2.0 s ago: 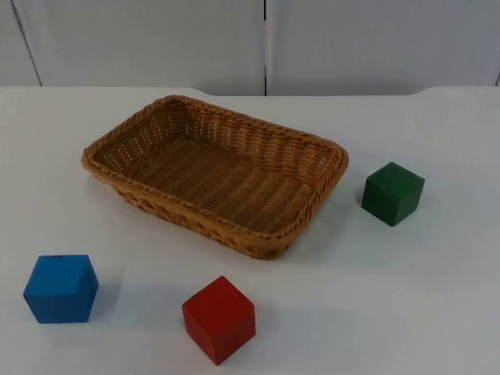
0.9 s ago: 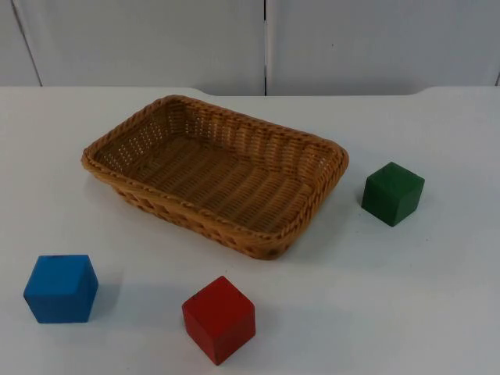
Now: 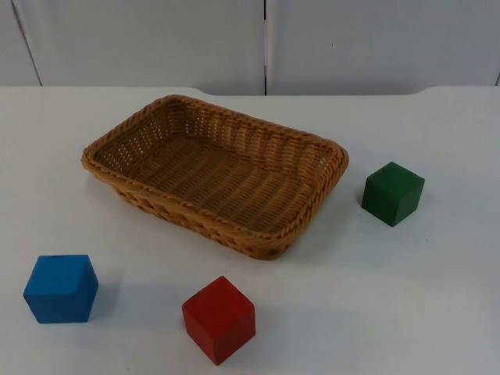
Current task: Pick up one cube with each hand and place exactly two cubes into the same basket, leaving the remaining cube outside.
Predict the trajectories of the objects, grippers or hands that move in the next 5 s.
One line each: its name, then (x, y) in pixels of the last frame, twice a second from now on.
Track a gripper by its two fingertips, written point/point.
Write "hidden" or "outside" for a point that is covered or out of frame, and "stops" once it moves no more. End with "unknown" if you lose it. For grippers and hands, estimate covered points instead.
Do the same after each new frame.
robot's left gripper: outside outside outside outside outside outside outside/(18, 231) outside/(52, 242) outside/(66, 228) (0, 263)/(76, 253) (19, 273)/(91, 263)
robot's right gripper: outside outside outside outside outside (433, 221)/(494, 175) (316, 336)/(381, 272) (249, 326)/(320, 267) (216, 324)/(286, 271) (189, 311)/(258, 261) (187, 335)/(252, 284)

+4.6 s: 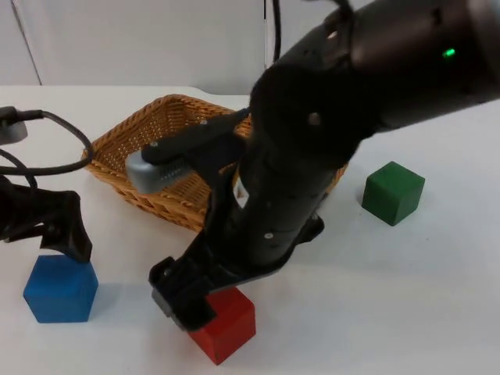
blue cube: (61, 289) (61, 289) (61, 289) (61, 289) (48, 295) (36, 255) (23, 214) (13, 177) (13, 156) (14, 135) (48, 110)
red cube: (219, 319) (220, 318) (220, 318) (221, 317) (223, 283) (229, 251) (234, 219) (243, 190) (262, 176) (280, 162) (278, 149)
robot's left gripper: (2, 265)/(78, 256) (19, 276)/(91, 266) (20, 286)/(91, 277) (21, 286)/(91, 278) (44, 293)/(84, 287) (23, 206)/(65, 200) outside/(43, 165) outside/(43, 166) outside/(42, 169) (2, 132)/(46, 126) (49, 110)/(86, 103)
robot's right gripper: (188, 314)/(256, 264) (186, 339)/(251, 288) (175, 341)/(238, 292) (193, 331)/(228, 304) (193, 295)/(229, 269) (194, 220)/(234, 194) (202, 199)/(243, 172) (204, 201)/(245, 174) (206, 202)/(247, 175) (250, 171)/(288, 149) (254, 157)/(289, 137)

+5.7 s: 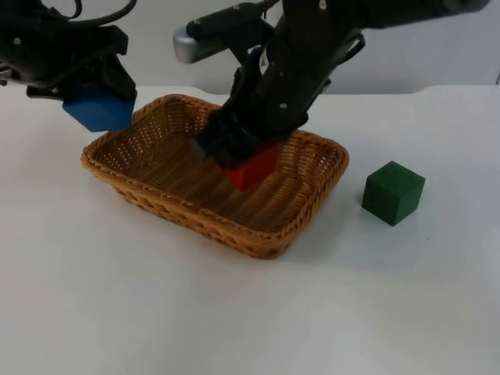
blue cube: (100, 102) (146, 120) (152, 133) (162, 147) (184, 155) stops
red cube: (248, 155) (262, 152) (263, 170) (265, 173) (266, 177) stops
robot's left gripper: (100, 100)/(131, 93) (146, 118)/(174, 112) (152, 130)/(180, 126) (153, 131)/(181, 126) (152, 133)/(186, 127) (136, 49)/(175, 42) outside outside outside outside outside
robot's right gripper: (224, 160)/(254, 144) (240, 158)/(269, 143) (241, 176)/(268, 161) (242, 178)/(269, 163) (243, 179)/(270, 164) (249, 104)/(281, 90) outside outside outside outside outside

